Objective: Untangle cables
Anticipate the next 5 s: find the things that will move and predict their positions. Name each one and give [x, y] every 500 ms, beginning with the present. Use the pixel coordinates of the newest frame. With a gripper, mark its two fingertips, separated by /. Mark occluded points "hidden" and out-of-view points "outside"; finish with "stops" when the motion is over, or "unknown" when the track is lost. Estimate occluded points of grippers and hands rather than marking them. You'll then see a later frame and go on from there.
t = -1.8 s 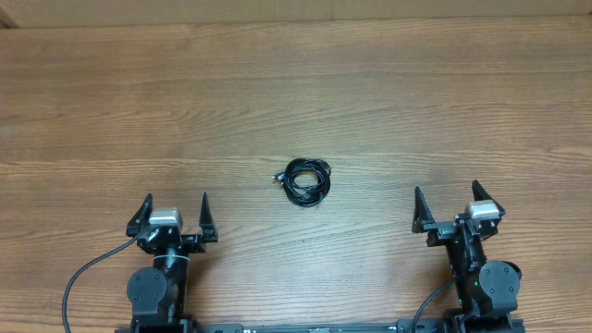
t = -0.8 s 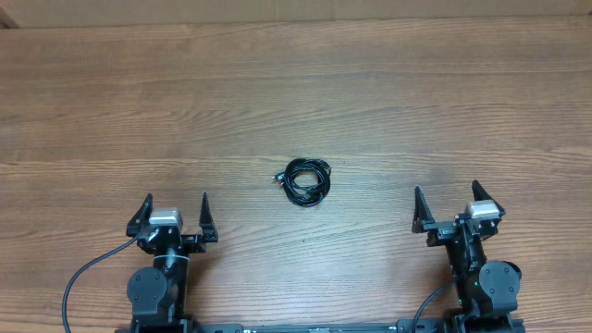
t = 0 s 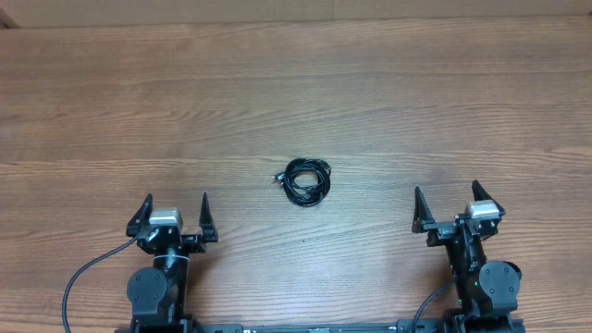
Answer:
robot's left gripper: [153, 196]/[203, 194] [153, 196]/[203, 194] [153, 196]/[203, 194] [153, 196]/[203, 194] [153, 196]/[203, 194] [171, 186]/[218, 192] [165, 178]/[219, 192] [221, 161]/[261, 158] [255, 183]/[299, 173] [283, 205]/[307, 199] [287, 197]/[306, 193]
robot's right gripper: [420, 188]/[472, 183] [420, 188]/[472, 183] [420, 188]/[472, 183] [420, 188]/[472, 183] [420, 188]/[472, 182] [386, 209]/[424, 186] [376, 223]/[404, 198] [377, 222]/[405, 197] [379, 219]/[408, 196] stops

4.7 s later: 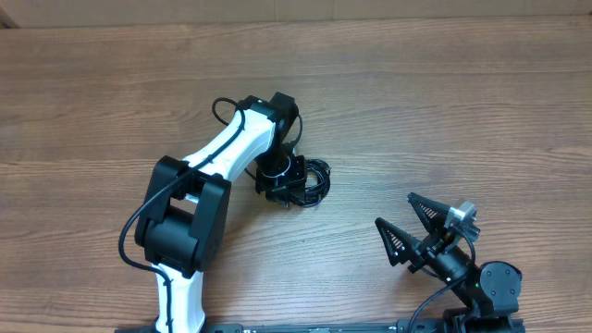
black cable bundle: [305, 181] [307, 175] [307, 175] [308, 181] [295, 184] [294, 158] [324, 202] [316, 189] [309, 177] [302, 168] [295, 170]
robot's left gripper: [289, 204]/[304, 200] [292, 195]/[310, 190] [287, 182]/[311, 173] [291, 180]/[304, 177] [291, 171]/[292, 171] [279, 154]/[279, 154] [307, 194]/[307, 194] [289, 169]/[290, 169] [292, 161]/[292, 161] [292, 160]/[293, 160] [283, 160]/[284, 160]
robot's right gripper: [379, 218]/[409, 195] [379, 218]/[409, 195] [379, 218]/[409, 195] [380, 218]/[409, 195] [380, 218]/[409, 195] [384, 243]/[404, 198] [389, 267]/[395, 216] [426, 255]/[459, 205] [387, 190]/[417, 178] [350, 173]/[379, 181] [304, 173]/[338, 178]

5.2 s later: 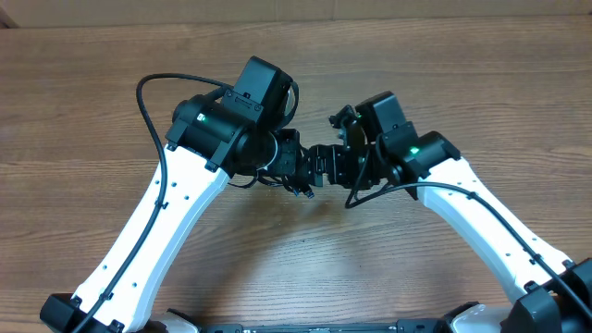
black cable bundle: [292, 170] [289, 175] [310, 203] [303, 204] [291, 214] [276, 232] [281, 232] [280, 234] [279, 237] [274, 225] [261, 167]
robot's left gripper: [285, 161]/[285, 161] [285, 163]/[285, 163] [255, 167]/[290, 167] [241, 173]/[290, 169] [235, 167]/[282, 157] [230, 176]/[275, 159] [238, 187]/[276, 176] [241, 204]/[268, 197] [254, 217]/[265, 214] [258, 201]/[258, 201] [248, 111]/[249, 111]
robot's right gripper: [295, 175]/[327, 177] [306, 179]/[306, 179] [304, 184]/[304, 184] [306, 186]/[306, 186] [290, 197]/[290, 197] [283, 210]/[283, 210] [283, 211]/[283, 211] [283, 210]/[283, 210] [283, 209]/[283, 209] [283, 206]/[283, 206] [282, 198]/[294, 193]

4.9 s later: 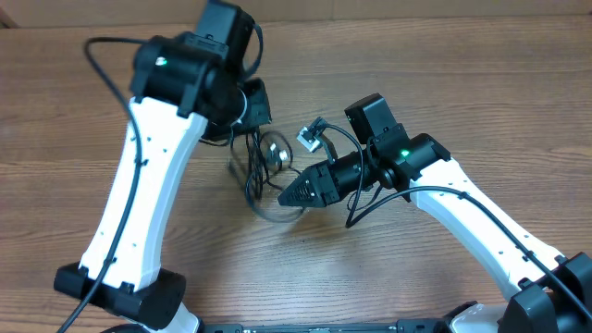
black cable bundle: [263, 170] [256, 154] [251, 160] [262, 145] [258, 150] [254, 156] [251, 162] [257, 165] [264, 165] [262, 171] [263, 177]
robot's left gripper: [252, 122]/[252, 121] [238, 107]/[239, 107] [257, 117]/[258, 117] [270, 1]/[270, 1] outside outside outside outside outside outside [183, 46]/[212, 28]
robot's right gripper: [283, 200]/[289, 197] [286, 192]/[317, 188] [282, 196]/[309, 187] [284, 194]/[313, 185] [284, 194]/[313, 185] [285, 193]/[315, 184] [288, 193]/[319, 184] [284, 185]/[314, 174] [285, 155]/[315, 142] [285, 164]/[285, 164] [293, 182]/[293, 182]

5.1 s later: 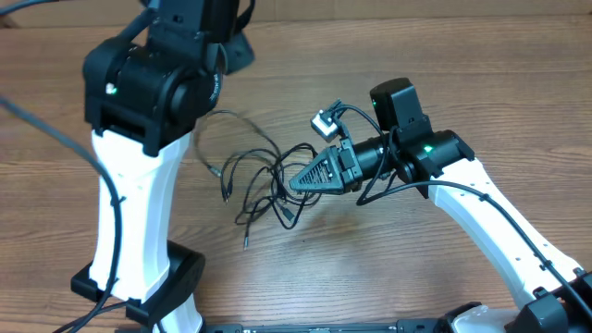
black cable bundle: [264, 178] [271, 173] [276, 172] [276, 174] [276, 174] [278, 176] [276, 172] [279, 193] stops
robot's left gripper: [196, 55]/[234, 37] [255, 76]/[305, 75] [286, 102]/[324, 107] [318, 129]/[346, 139] [330, 138]/[347, 143] [348, 140]/[349, 140] [358, 83]/[358, 83] [321, 46]/[321, 46] [318, 111]/[347, 115] [329, 128]/[382, 135] [305, 137]/[364, 142]
robot's right gripper: [294, 187]/[294, 187] [318, 153]/[318, 153] [345, 121]/[345, 121] [346, 120]/[346, 120] [345, 120]/[345, 120] [345, 120]/[345, 120] [348, 101]/[357, 132] [369, 103]/[382, 132] [400, 105]/[422, 137] [435, 122]/[466, 155] [438, 122]/[470, 155]

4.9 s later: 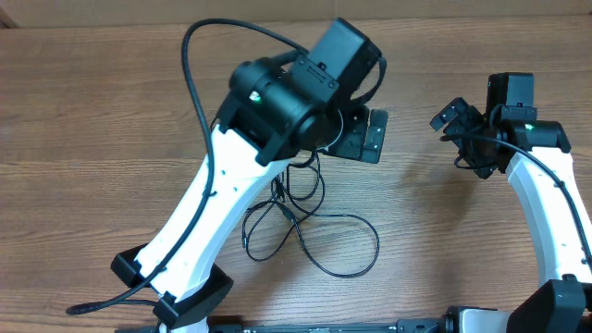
black cable bundle: [282, 194] [282, 194] [282, 194] [282, 194] [282, 194] [282, 195] [282, 195] [283, 196] [284, 196] [292, 186] [306, 170]
robot's left gripper: [312, 133]/[372, 140] [292, 177]/[343, 169] [314, 203]/[361, 199] [326, 195]/[359, 218] [333, 205]/[350, 230] [333, 216]/[342, 230] [328, 224]/[338, 240] [330, 222]/[340, 238] [329, 228]/[335, 239] [354, 205]/[354, 205] [363, 57]/[363, 57]

